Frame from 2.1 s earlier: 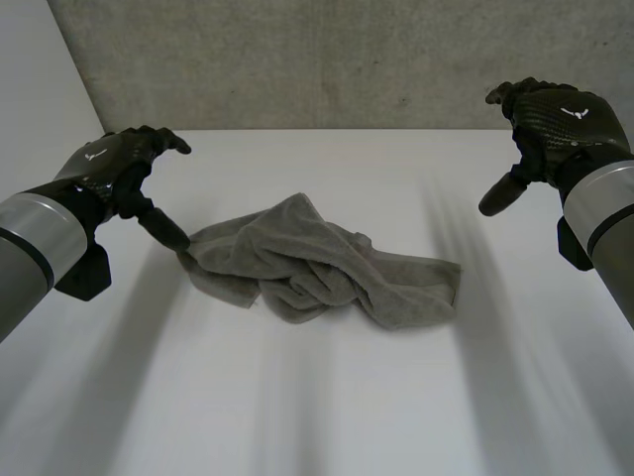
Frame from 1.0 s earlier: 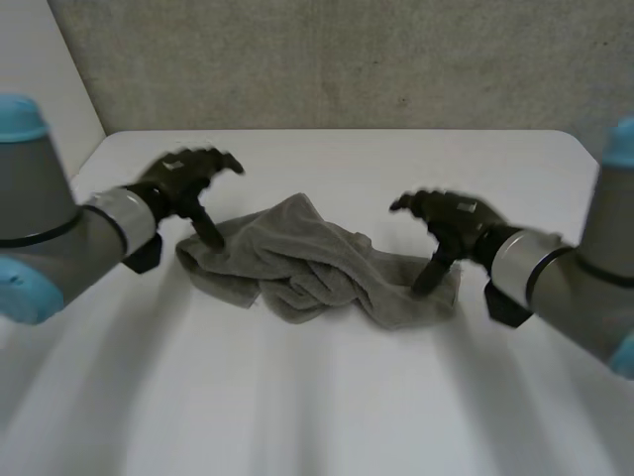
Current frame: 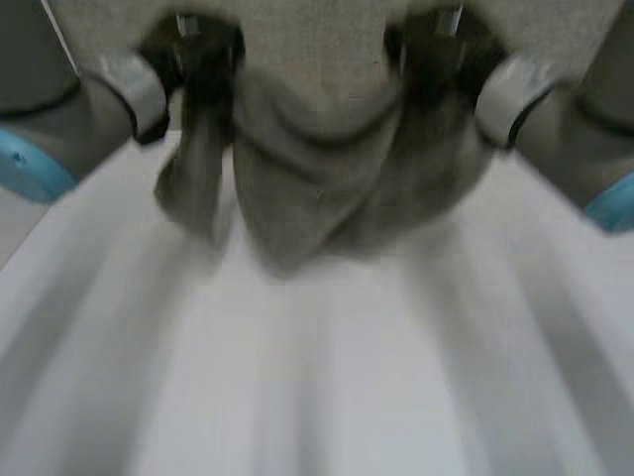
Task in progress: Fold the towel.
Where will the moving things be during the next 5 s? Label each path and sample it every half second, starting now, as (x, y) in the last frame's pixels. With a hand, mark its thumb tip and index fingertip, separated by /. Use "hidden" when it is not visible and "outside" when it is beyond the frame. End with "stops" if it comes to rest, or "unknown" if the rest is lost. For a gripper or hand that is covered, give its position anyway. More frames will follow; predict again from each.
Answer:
gray towel: (322, 164) (315, 262) (315, 288) (315, 288) (315, 288) (315, 288) (313, 288) (306, 290) (300, 292) (299, 292) (292, 297)
left hand: (224, 87)/(239, 58) (222, 256)/(257, 199) (197, 231)/(237, 148) (241, 254)/(279, 198) (241, 267)/(268, 236) (232, 279)/(270, 238) (230, 268)/(258, 237) (209, 283)/(247, 243) (189, 306)/(243, 251) (191, 309)/(236, 264) (150, 335)/(194, 292)
right hand: (414, 89)/(391, 52) (394, 256)/(354, 210) (403, 314)/(345, 230) (415, 351)/(371, 263) (432, 347)/(389, 261) (432, 348)/(389, 263) (431, 348)/(388, 263) (430, 349)/(387, 264) (431, 351)/(386, 266) (436, 356)/(392, 271) (442, 363)/(401, 286)

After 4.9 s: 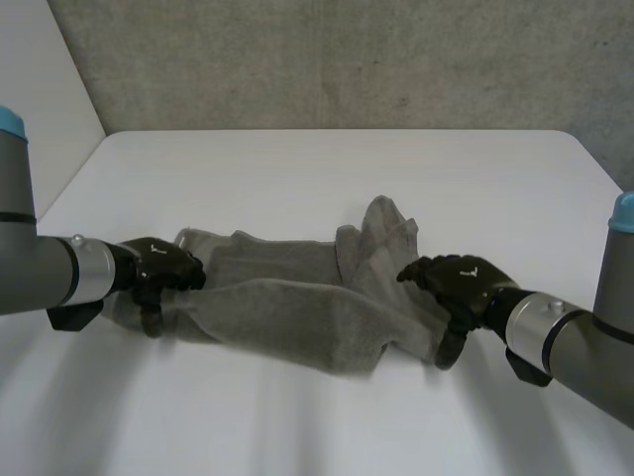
gray towel: (292, 296) (289, 302) (295, 304) (306, 256) (326, 142) (298, 265) (280, 273) (280, 273) (280, 273) (278, 274) (273, 272)
left hand: (153, 333)/(198, 287) (142, 340)/(179, 312) (142, 340)/(176, 312) (146, 263)/(169, 236) (120, 135)/(137, 108) (131, 296)/(155, 265) (117, 285)/(149, 241) (107, 317)/(147, 277) (105, 333)/(139, 304) (92, 338)/(125, 310) (69, 325)/(103, 295)
right hand: (443, 364)/(400, 278) (440, 358)/(403, 318) (439, 332)/(409, 299) (441, 253)/(413, 225) (444, 132)/(416, 97) (429, 313)/(393, 280) (425, 320)/(389, 289) (426, 325)/(390, 294) (428, 329)/(392, 296) (437, 343)/(401, 300) (437, 347)/(417, 323)

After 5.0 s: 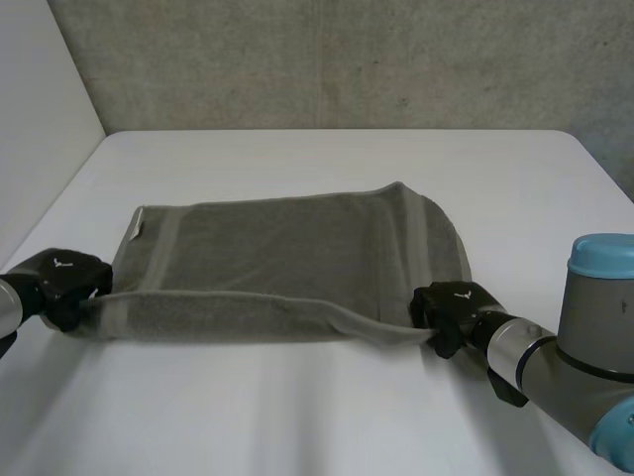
gray towel: (273, 272) (312, 254) (315, 263) (320, 222) (312, 230) (308, 261) (302, 262) (299, 268) (298, 270) (299, 270) (317, 272)
left hand: (69, 325)/(103, 295) (32, 238)/(62, 214) (114, 217)/(133, 201) (132, 233)/(148, 208) (83, 217)/(99, 190) (95, 224)/(113, 200) (116, 223)/(132, 200) (120, 228)/(134, 188) (107, 230)/(121, 182) (124, 276)/(141, 222) (124, 278)/(140, 223)
right hand: (437, 347)/(417, 323) (515, 248)/(487, 227) (477, 205)/(453, 189) (456, 229)/(431, 204) (476, 231)/(449, 204) (475, 236)/(445, 209) (452, 236)/(423, 209) (453, 244)/(413, 190) (469, 232)/(433, 158) (493, 319)/(463, 264) (504, 283)/(484, 252)

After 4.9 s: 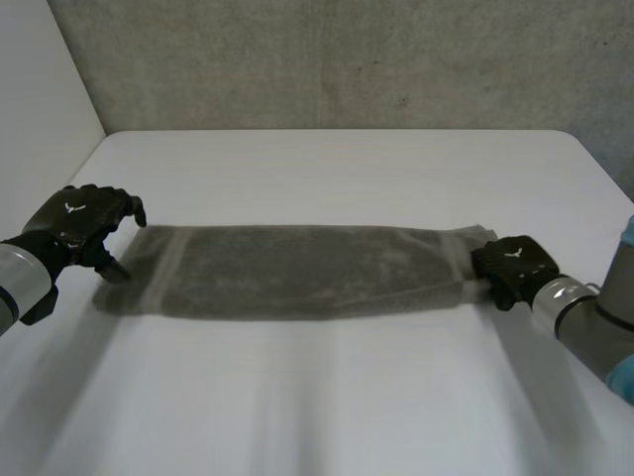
gray towel: (304, 271) (369, 277) (339, 283) (329, 285) (328, 285) (325, 285) (317, 285) (309, 285) (300, 288) (289, 296) (281, 296)
left hand: (126, 279)/(142, 224) (118, 275)/(135, 220) (114, 272)/(131, 216) (144, 273)/(165, 213) (231, 290)/(257, 231) (279, 295)/(304, 237) (248, 279)/(266, 218) (218, 263)/(229, 199) (195, 245)/(201, 178) (183, 222)/(187, 154) (198, 249)/(202, 184)
right hand: (499, 302)/(478, 272) (525, 207)/(506, 175) (316, 282)/(278, 226) (387, 311)/(345, 241) (417, 327)/(381, 254) (403, 334)/(370, 266) (367, 325)/(334, 268) (331, 316)/(298, 270) (300, 313)/(263, 265) (279, 321)/(230, 251) (289, 320)/(251, 244)

